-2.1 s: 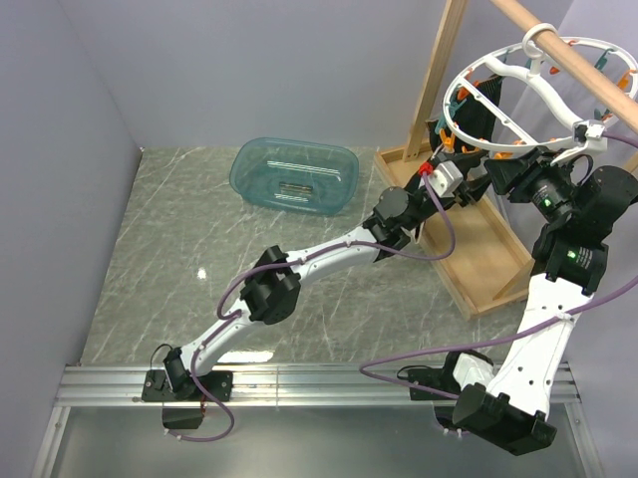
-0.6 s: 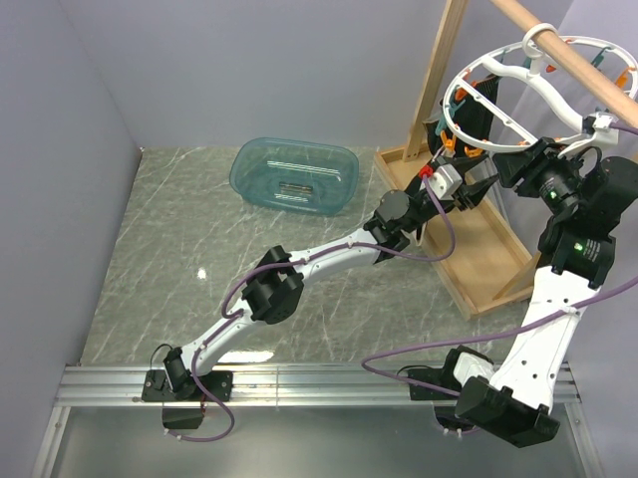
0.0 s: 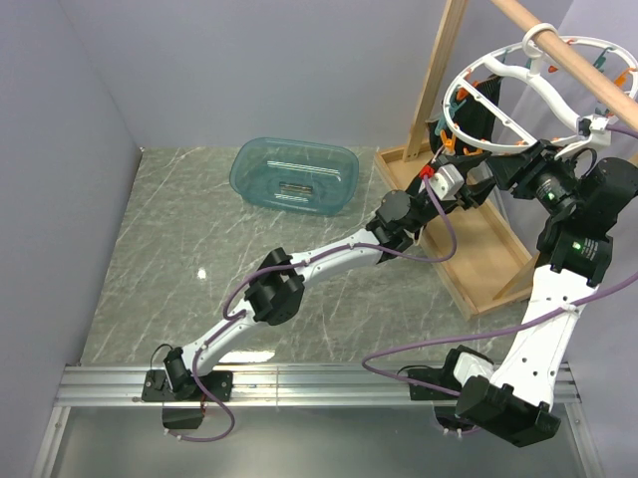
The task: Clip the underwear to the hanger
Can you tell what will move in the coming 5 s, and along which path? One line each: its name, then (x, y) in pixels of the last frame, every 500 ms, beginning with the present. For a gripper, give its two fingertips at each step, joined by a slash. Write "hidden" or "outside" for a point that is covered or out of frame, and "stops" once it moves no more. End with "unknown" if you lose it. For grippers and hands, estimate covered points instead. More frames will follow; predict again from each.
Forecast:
robot's left gripper: (492, 155)/(506, 172) (496, 158)/(503, 166) (496, 160)/(500, 164) (493, 166)/(497, 170) (494, 167)/(498, 171) (492, 163)/(497, 171) (489, 169)/(501, 188) (493, 159)/(498, 166) (492, 158)/(496, 164) (492, 158)/(496, 164) (476, 175)/(494, 206)
robot's right gripper: (490, 157)/(504, 159) (486, 158)/(499, 160) (511, 147)/(527, 150) (492, 156)/(513, 157) (485, 157)/(506, 157) (489, 152)/(501, 152) (489, 152)/(498, 151) (487, 153)/(495, 152) (482, 153)/(494, 152) (480, 154)/(492, 152) (486, 151)/(486, 151)

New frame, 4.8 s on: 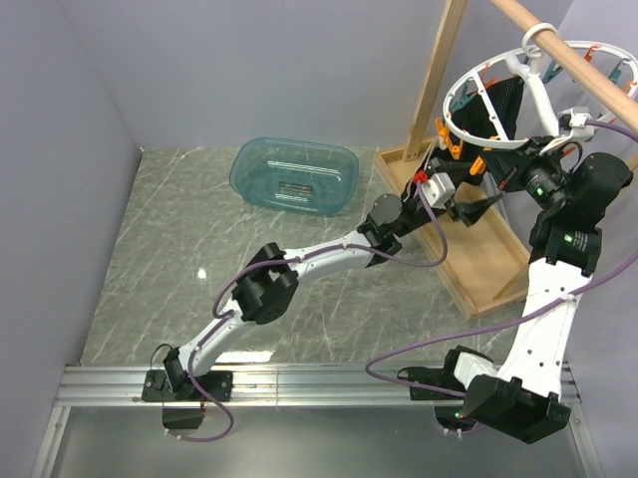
black underwear with beige waistband: (432, 181) (431, 180) (430, 181) (425, 176) (426, 179) (425, 178) (425, 178) (425, 177) (424, 180) (429, 190) (439, 203)
robot's left gripper: (484, 166)/(502, 195) (416, 168)/(429, 198) (371, 221)/(380, 249) (379, 219)/(390, 246) (396, 217)/(400, 224) (393, 211)/(401, 225) (392, 214)/(402, 230) (398, 209)/(409, 225) (394, 211)/(397, 214) (414, 201)/(414, 201) (451, 221)/(451, 221)

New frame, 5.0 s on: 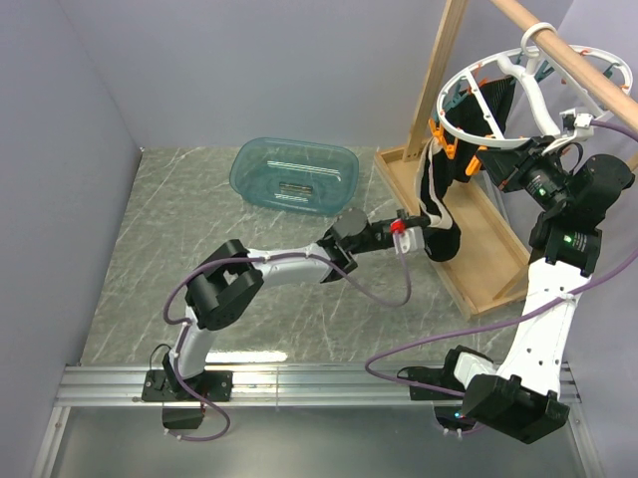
black underwear with beige waistband: (439, 203) (442, 197) (448, 190) (456, 197) (457, 197) (459, 198) (461, 198) (463, 198) stops
robot's left gripper: (450, 221)/(450, 221) (460, 195)/(460, 195) (467, 204)/(467, 204) (476, 192)/(476, 192) (477, 196)/(477, 196) (479, 193)/(479, 193) (481, 192)/(481, 192) (483, 191)/(483, 191) (485, 187)/(485, 187) stops

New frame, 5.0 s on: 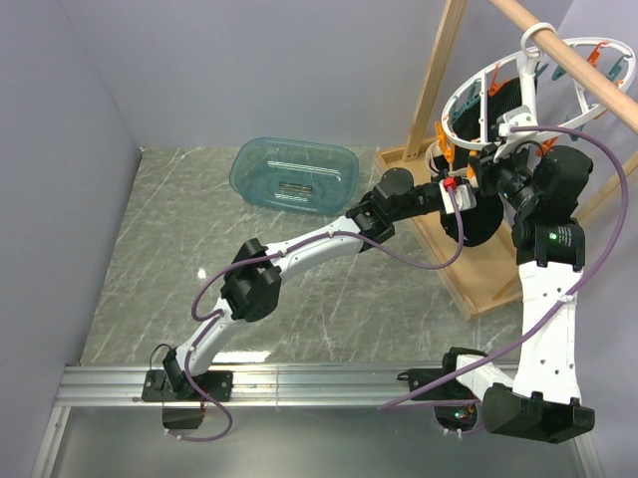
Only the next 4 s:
black underwear with beige waistband: (467, 199) (469, 195) (458, 184) (459, 180) (452, 181) (445, 182) stops
robot's left gripper: (486, 185)/(486, 185) (487, 183)/(487, 183) (482, 182)/(482, 183) (481, 173)/(483, 179) (470, 171)/(478, 204) (420, 195)/(431, 234) (288, 197)/(313, 208) (212, 222)/(244, 225) (202, 231)/(235, 235)
robot's right gripper: (470, 158)/(472, 157) (462, 165)/(475, 159) (458, 172)/(487, 161) (459, 172)/(492, 164) (456, 166)/(487, 162) (447, 172)/(477, 165) (402, 203)/(426, 192) (366, 240)/(390, 227) (382, 246)/(410, 235)

